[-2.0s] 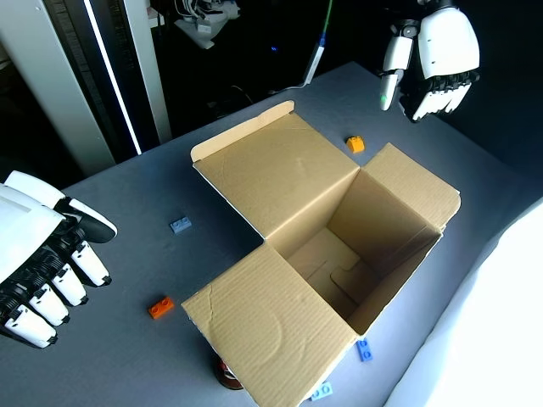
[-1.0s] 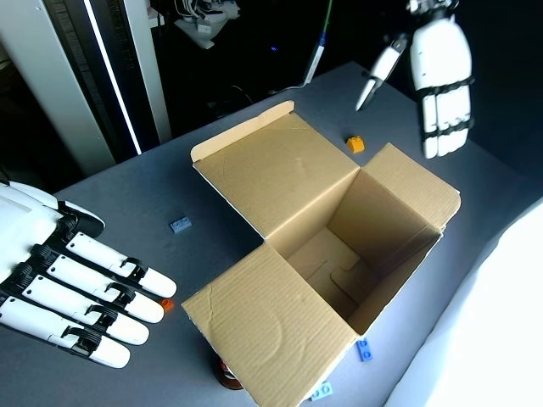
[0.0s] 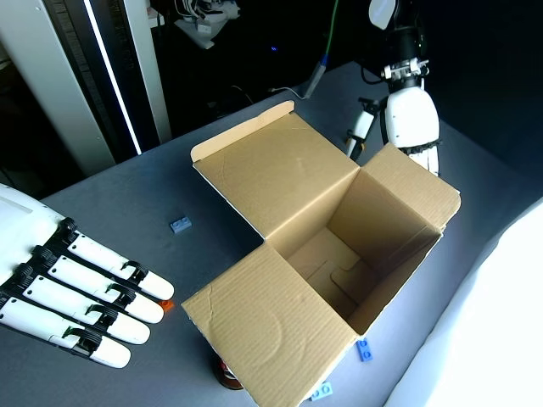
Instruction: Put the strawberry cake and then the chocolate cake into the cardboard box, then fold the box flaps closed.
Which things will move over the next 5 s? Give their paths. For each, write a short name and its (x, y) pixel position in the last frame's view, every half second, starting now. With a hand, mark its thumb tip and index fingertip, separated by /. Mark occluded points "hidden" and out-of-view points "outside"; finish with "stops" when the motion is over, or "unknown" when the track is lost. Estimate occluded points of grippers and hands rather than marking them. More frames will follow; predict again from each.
right robot hand: (347, 161)/(412, 197) (350, 181)/(411, 211) (355, 191)/(406, 219) (358, 198)/(403, 224) (362, 202)/(399, 226) (364, 204)/(393, 228) (365, 204)/(391, 227) (365, 197)/(392, 221) (385, 180)/(420, 206) (405, 166)/(443, 195) (425, 153)/(465, 186)

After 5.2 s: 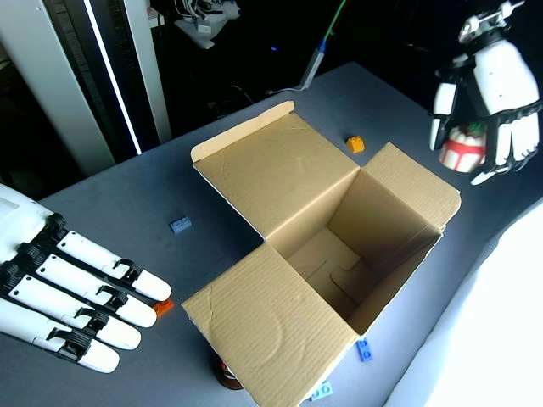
strawberry cake: (464, 148) (456, 143) (447, 138) (439, 133) (424, 161) (406, 184) (391, 197) hidden (304, 264) (303, 270) (301, 276)
left robot hand: (80, 243)/(168, 294) (76, 244)/(165, 296) (73, 246)/(162, 298) (70, 247)/(159, 300) (69, 248)/(158, 300) (70, 247)/(159, 300) (70, 247)/(159, 300) (69, 247)/(159, 301) (88, 260)/(174, 318) (136, 289)/(211, 357) (184, 317)/(248, 396)
right robot hand: (434, 148)/(473, 182) (427, 144)/(463, 177) (421, 140)/(453, 173) (414, 137)/(443, 168) (406, 162)/(420, 197) (389, 183)/(389, 221) (366, 200)/(362, 238) (345, 211)/(339, 250) (348, 209)/(342, 252) (389, 191)/(412, 241) (429, 174)/(482, 229)

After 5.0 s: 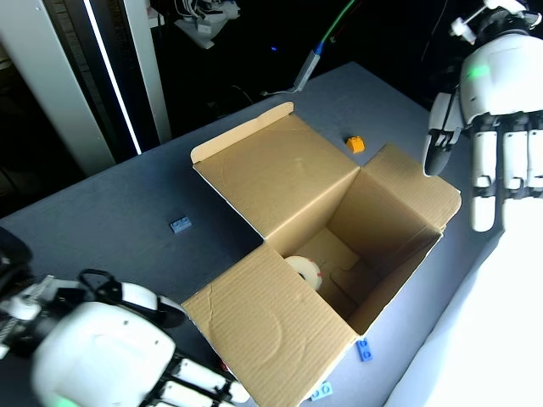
chocolate cake: (232, 371) hidden hidden hidden hidden hidden (187, 369) (119, 399) (135, 394) hidden hidden
left robot hand: (184, 317)/(248, 396) (198, 327)/(253, 393) (211, 338)/(259, 390) (223, 344)/(258, 387) (225, 347)/(251, 384) (218, 348)/(242, 388) (189, 348)/(214, 402) (124, 375)/(145, 405) (142, 362)/(167, 405) (217, 310)/(261, 357) (298, 249)/(357, 292)
right robot hand: (429, 174)/(482, 229) (425, 151)/(484, 201) (422, 127)/(487, 173) (412, 116)/(476, 159) (407, 113)/(467, 157) (397, 110)/(454, 156) (385, 107)/(438, 156) (383, 107)/(438, 157) (381, 108)/(437, 159) (378, 106)/(436, 159) (376, 105)/(434, 159)

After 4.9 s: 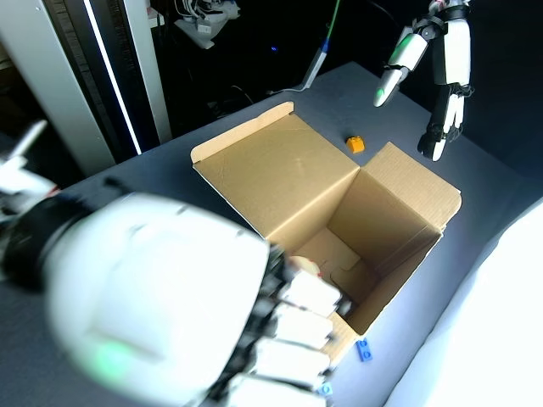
left robot hand: (284, 261)/(346, 307) (355, 199)/(402, 232) (369, 209)/(406, 237) (359, 203)/(416, 240) (349, 197)/(425, 244) (327, 196)/(422, 260) (260, 220)/(371, 325) (180, 283)/(266, 405) (116, 291)/(164, 404) (144, 278)/(189, 388) (176, 266)/(225, 360)
right robot hand: (376, 105)/(434, 159) (374, 104)/(433, 159) (372, 103)/(434, 159) (361, 105)/(422, 157) (349, 106)/(409, 156) (340, 106)/(399, 154) (339, 99)/(402, 155) (330, 87)/(383, 170) (301, 102)/(344, 189) (302, 124)/(346, 212) (299, 120)/(344, 210)

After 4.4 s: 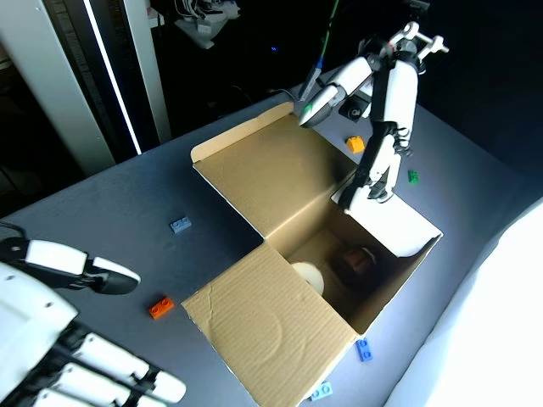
cardboard box: (316, 252) (316, 252) (316, 252) (322, 238) (327, 240) (331, 246) (327, 239) stops
left robot hand: (137, 281)/(182, 393) (170, 268)/(218, 365) (202, 256)/(253, 337) (235, 239)/(321, 346) (252, 227)/(344, 291) (255, 229)/(338, 286) (258, 207)/(355, 270) (270, 211)/(362, 272) (285, 222)/(367, 278) (285, 226)/(385, 284) (286, 231)/(389, 288)
right robot hand: (302, 125)/(346, 212) (300, 120)/(344, 210) (298, 116)/(343, 209) (342, 105)/(399, 198) (389, 113)/(450, 191) (369, 122)/(411, 186) (357, 113)/(392, 172) (346, 111)/(379, 170) (335, 110)/(368, 171) stops

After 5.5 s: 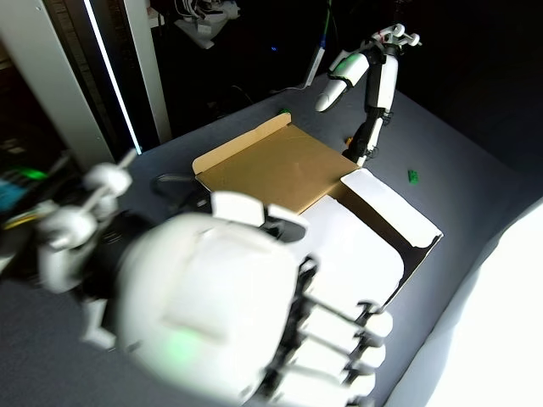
cardboard box: (325, 237) (325, 237) (324, 233) (323, 227) (326, 220) (352, 254) (351, 257) (349, 258) stops
left robot hand: (305, 227)/(389, 325) (221, 268)/(280, 385) (152, 252)/(195, 364) (121, 251)/(157, 363) (118, 250)/(154, 361) (116, 251)/(151, 362) (118, 248)/(155, 353) (118, 248)/(158, 352) (119, 248)/(161, 352) stops
right robot hand: (318, 109)/(353, 168) (301, 103)/(340, 165) (302, 92)/(337, 159) (308, 82)/(343, 157) (323, 81)/(356, 159) (335, 80)/(363, 165) (333, 83)/(369, 176) (328, 109)/(370, 201) (324, 134)/(372, 225) (328, 132)/(372, 219) (331, 129)/(372, 213)

